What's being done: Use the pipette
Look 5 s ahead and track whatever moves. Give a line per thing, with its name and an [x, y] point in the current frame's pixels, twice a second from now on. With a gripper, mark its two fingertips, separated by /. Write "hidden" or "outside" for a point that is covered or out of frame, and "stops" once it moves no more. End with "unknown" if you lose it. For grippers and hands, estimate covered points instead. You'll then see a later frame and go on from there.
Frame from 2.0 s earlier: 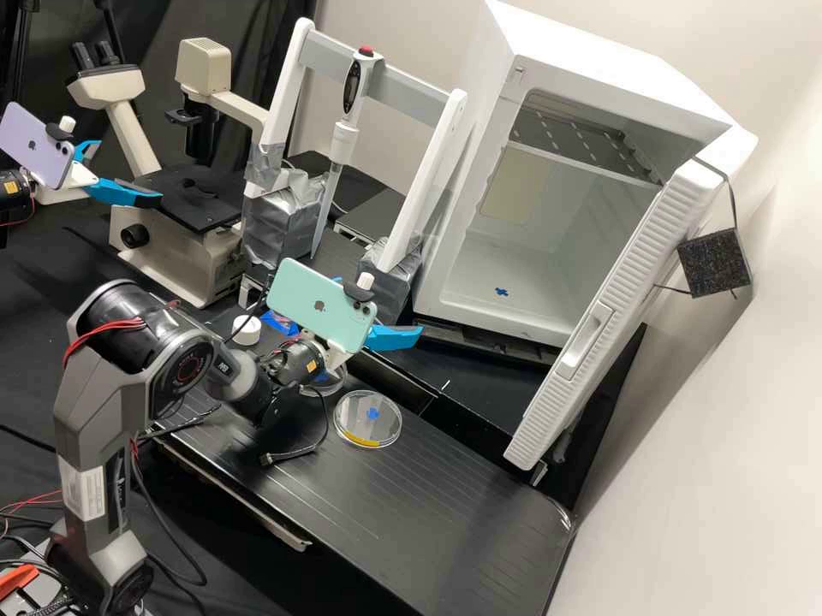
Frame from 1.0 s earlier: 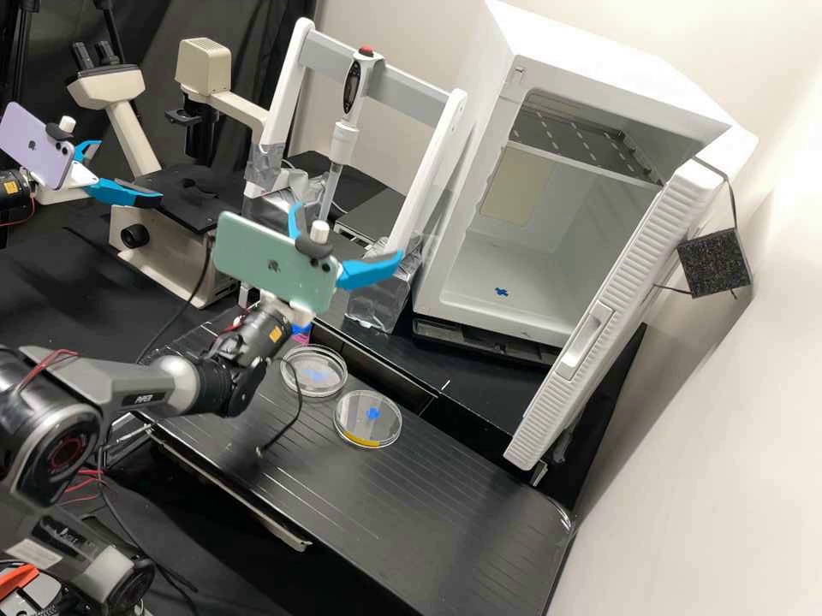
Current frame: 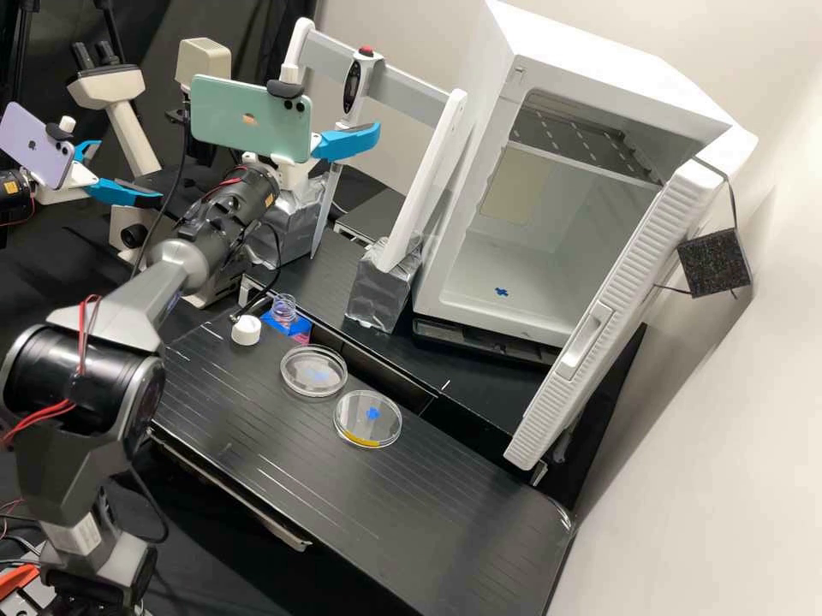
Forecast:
robot's right gripper: [379, 132]/[277, 104] [392, 137]/[296, 112] [364, 129]/[346, 124] [364, 133]/[345, 128] [361, 141]/[343, 135] [361, 144]/[343, 138] [362, 139]/[343, 133] [361, 139]/[343, 133] [358, 138]/[339, 132] [361, 125]/[342, 118] [365, 133]/[346, 124]

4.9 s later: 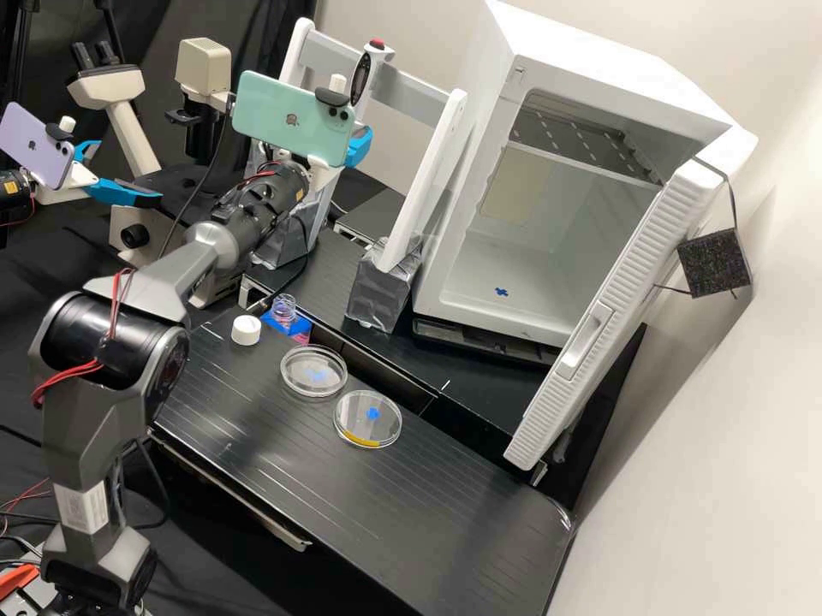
white pipette with red button: [348, 132] [340, 151] [331, 171] [316, 184] [313, 194] [315, 210] [302, 219] [295, 223] [302, 225] [318, 212] [329, 214]
robot's right gripper: [364, 131]/[345, 122] [371, 144]/[352, 134] [347, 172]/[328, 162] [332, 184]/[313, 175] [330, 190]/[311, 181] [335, 204]/[317, 195] [315, 218]/[297, 209] [308, 220]/[290, 212] [317, 221]/[298, 212] [335, 205]/[316, 194] [348, 204]/[327, 192]

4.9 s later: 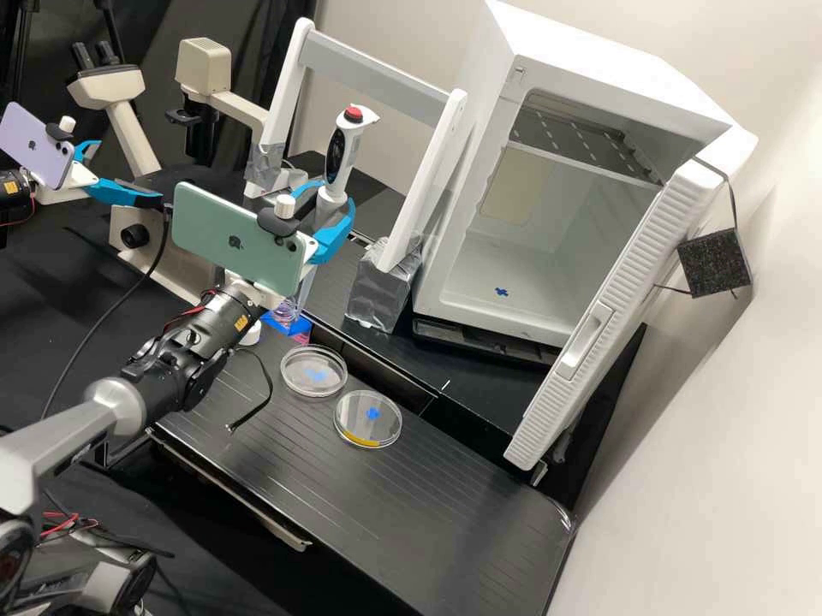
white pipette with red button: [327, 209] [334, 231] [344, 221] [354, 211] [324, 129] [332, 89] [349, 112] [339, 119] [314, 102] [324, 113] [333, 123]
robot's right gripper: [346, 207]/[326, 196] [353, 228]/[332, 217] [377, 259]/[358, 246] [383, 233]/[362, 220] [332, 125]/[309, 118] [359, 93]/[337, 86] [383, 94]/[363, 85] [324, 97]/[303, 88] [333, 90]/[312, 80] [365, 99]/[345, 87] [358, 116]/[339, 104]

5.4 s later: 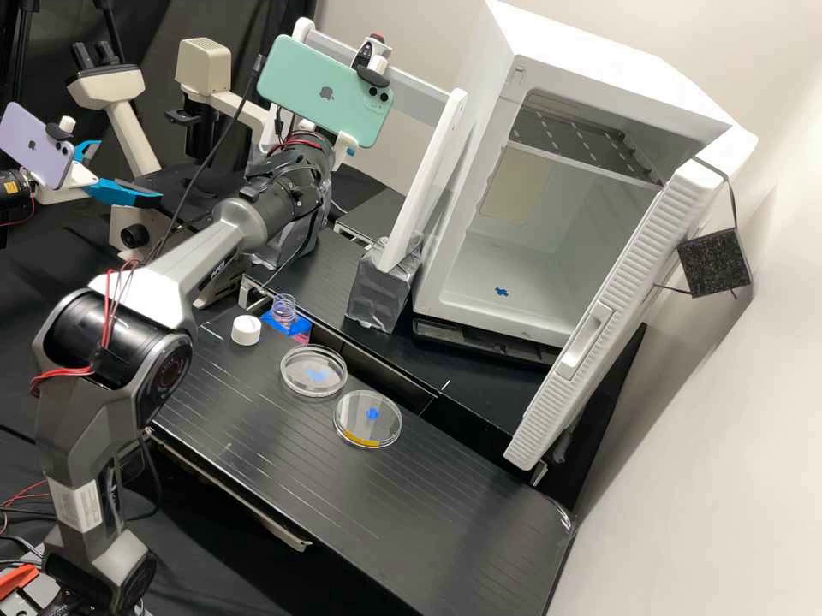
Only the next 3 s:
white pipette with red button: [335, 126] [338, 135] [342, 139] stops
robot's right gripper: [354, 122]/[336, 111] [351, 133]/[333, 122] [399, 159]/[307, 105] [398, 165]/[307, 111] [396, 169]/[304, 116] [395, 184]/[301, 122] [363, 249]/[258, 181]

